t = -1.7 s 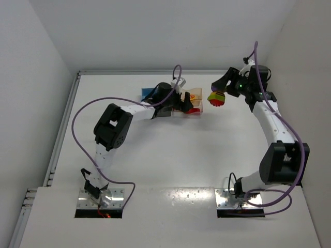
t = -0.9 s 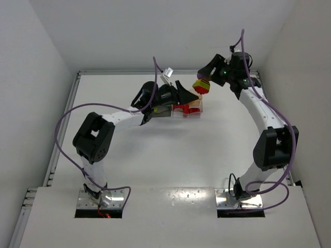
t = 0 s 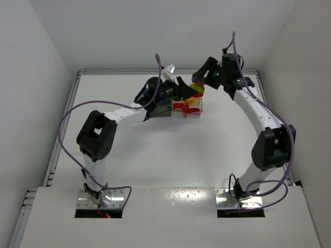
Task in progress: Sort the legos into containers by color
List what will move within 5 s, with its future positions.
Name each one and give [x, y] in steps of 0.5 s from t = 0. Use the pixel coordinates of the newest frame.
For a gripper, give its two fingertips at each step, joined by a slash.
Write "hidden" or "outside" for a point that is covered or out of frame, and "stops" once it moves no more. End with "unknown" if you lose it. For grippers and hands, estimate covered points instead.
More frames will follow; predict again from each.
purple, tan and yellow striped lego stack: [198, 83] [193, 96] [183, 104] [146, 88] [123, 80] [118, 80] [129, 85] [153, 97] [164, 105] [167, 108] [168, 108]
lime green oblong lego: hidden hidden [207, 71] hidden [167, 98] [166, 103] [159, 107] hidden hidden [157, 106] [157, 106]
red rectangular lego: [197, 94] [191, 107] [181, 115] [147, 99] [126, 91] [121, 91] [130, 95] [150, 107] [158, 114] [160, 118] [162, 117]
lime green square lego: [194, 87] [189, 99] [178, 107] [143, 92] [120, 85] [115, 85] [125, 89] [146, 100] [156, 106] [160, 110] [162, 109]
lime green square lego: [201, 90] [196, 103] [186, 112] [150, 95] [128, 87] [123, 86] [133, 91] [154, 104] [163, 112] [166, 116] [168, 115]
robot's left gripper: [192, 92]/[198, 92] [191, 96]/[196, 97] [180, 112]/[185, 113] [137, 92]/[144, 91] [115, 90]/[121, 88] [114, 91]/[120, 88] [124, 95]/[130, 93] [145, 101]/[149, 103] [156, 108]/[157, 111] [160, 112]/[160, 116] [162, 111]/[162, 115]
robot's right gripper: [194, 75]/[204, 81] [195, 75]/[205, 81] [202, 71]/[211, 76] [191, 79]/[201, 80] [158, 99]/[167, 96] [159, 105]/[168, 102] [154, 98]/[166, 94] [166, 88]/[174, 82] [171, 104]/[173, 96] [171, 105]/[172, 96] [168, 109]/[168, 104]

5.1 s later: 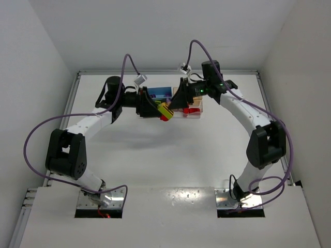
purple, tan and yellow striped lego stack: [169, 107] [170, 104] [174, 96] [180, 114] [190, 136] stops
red rectangular lego: [162, 116] [161, 116] [156, 114] [152, 112] [151, 112] [149, 111] [149, 112] [154, 119] [161, 124] [162, 126] [162, 127]
lime green square lego: [162, 109] [160, 109] [153, 108] [148, 106] [146, 105] [145, 105] [145, 106] [151, 112] [158, 116] [160, 119] [160, 119]
lime green square lego: [168, 115] [166, 114] [161, 112] [157, 109] [155, 109] [154, 109] [153, 109] [159, 117] [165, 121] [166, 125] [167, 125]
robot's left gripper: [162, 110]/[162, 114] [161, 114]/[161, 118] [154, 116]/[156, 120] [148, 107]/[152, 110] [146, 107]/[151, 110] [144, 107]/[149, 110] [144, 107]/[149, 110] [152, 115]/[155, 118] [160, 117]/[160, 121] [161, 121]/[161, 125] [162, 121]/[161, 125]
robot's right gripper: [168, 107]/[168, 104] [172, 100]/[172, 98] [176, 91]/[176, 89] [179, 120]/[180, 117] [188, 140]/[190, 135] [186, 138]/[188, 134] [183, 139]/[189, 130] [170, 118]/[174, 107] [165, 123]/[166, 114] [163, 121]/[164, 115] [162, 122]/[163, 116]

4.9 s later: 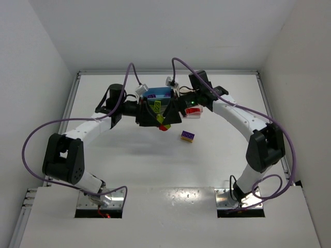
red rectangular lego: [162, 127] [162, 128] [155, 136] [138, 148] [127, 154] stops
lime green square lego: [160, 119] [161, 120] [182, 120] hidden hidden [265, 119] [265, 119] [265, 119] [265, 119] hidden [257, 114]
lime green square lego: [167, 125] [167, 126] [143, 144] [102, 160] [83, 161] stops
robot's left gripper: [161, 120]/[161, 125] [162, 121]/[161, 126] [159, 128]/[159, 129] [152, 124]/[152, 125] [125, 123]/[135, 129] [121, 120]/[133, 126] [122, 107]/[135, 113] [126, 105]/[139, 110] [129, 102]/[141, 107] [131, 103]/[143, 108] [132, 104]/[144, 109]
robot's right gripper: [162, 123]/[163, 115] [163, 121]/[163, 118] [168, 105]/[168, 104] [167, 108]/[170, 104] [194, 112]/[203, 104] [243, 106]/[258, 106] [250, 112]/[266, 112] [262, 112]/[277, 109] [259, 122]/[269, 118] [260, 123]/[266, 121] [257, 123]/[262, 121]

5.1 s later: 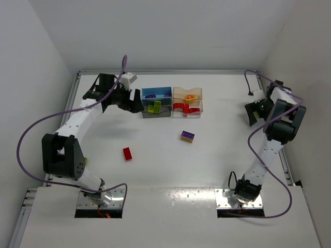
lime green square lego: [257, 114] [258, 111] [257, 111] [255, 111] hidden [166, 106] stops
robot's left gripper: [133, 104]/[144, 109] [134, 105]/[145, 110] [135, 103]/[146, 109] [132, 107]/[145, 112] [107, 107]/[123, 107] [93, 113]/[111, 114] [92, 124]/[109, 126] [78, 134]/[97, 137] [73, 158]/[91, 159] [76, 166]/[91, 165] [80, 165]/[91, 164]
robot's right gripper: [251, 125]/[264, 120] [253, 113]/[267, 107] [253, 115]/[261, 112] [237, 116]/[241, 114] [178, 102]/[180, 99] [166, 110]/[168, 107] [161, 110]/[166, 104] [160, 111]/[167, 101] [163, 101]/[172, 90] [167, 100]/[177, 90] [168, 100]/[178, 91]

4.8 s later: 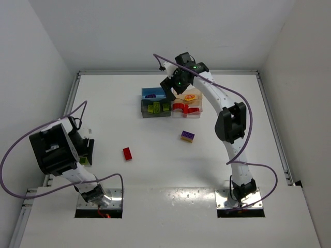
red rectangular lego: [127, 154] [127, 154] [127, 154] [127, 154] [127, 154] [127, 154] [127, 154] [127, 154] [128, 154] [137, 148] [177, 103]
lime green square lego: [83, 161] [86, 148] [88, 138] hidden hidden hidden hidden [150, 108] stops
robot's left gripper: [79, 166]/[91, 164] [82, 164]/[88, 164] [99, 118]/[104, 119] [151, 93]/[156, 95] [155, 101]/[162, 103] [149, 95]/[160, 96] [58, 80]/[78, 71] [40, 116]/[61, 103] [41, 122]/[63, 110] [40, 124]/[62, 111] [80, 112]/[99, 107]
robot's right gripper: [168, 100]/[177, 90] [169, 100]/[178, 91] [175, 99]/[186, 89] [200, 78]/[215, 72] [202, 81]/[217, 75] [196, 87]/[208, 80] [138, 141]/[147, 129] [126, 154]/[139, 143] [123, 155]/[136, 146] [130, 149]/[133, 146] [170, 94]/[175, 90]

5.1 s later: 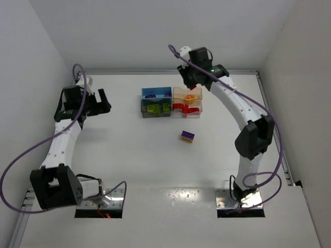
purple, tan and yellow striped lego stack: [188, 136] [188, 136] [188, 136] [188, 136] [188, 136] [188, 136] [185, 132] [179, 118] [172, 105] [168, 98] [165, 97]
red rectangular lego: [191, 85] [189, 102] [189, 108] [191, 108] [194, 107] stops
robot's left gripper: [93, 108]/[110, 106] [108, 95]/[125, 95] [118, 94]/[134, 96] [150, 102]/[159, 113] [177, 129]/[174, 142] [190, 128]/[186, 141] [192, 130]/[189, 142] [190, 134]/[189, 138] [168, 95]/[169, 97] [167, 94]/[167, 94] [164, 91]/[164, 92]
robot's right gripper: [185, 83]/[190, 79] [185, 102]/[188, 99] [186, 104]/[191, 99] [199, 93]/[211, 85] [240, 101]/[256, 98] [246, 104]/[262, 103] [248, 104]/[264, 104] [246, 105]/[261, 105] [205, 103]/[210, 101] [168, 94]/[169, 92] [180, 93]/[181, 92]

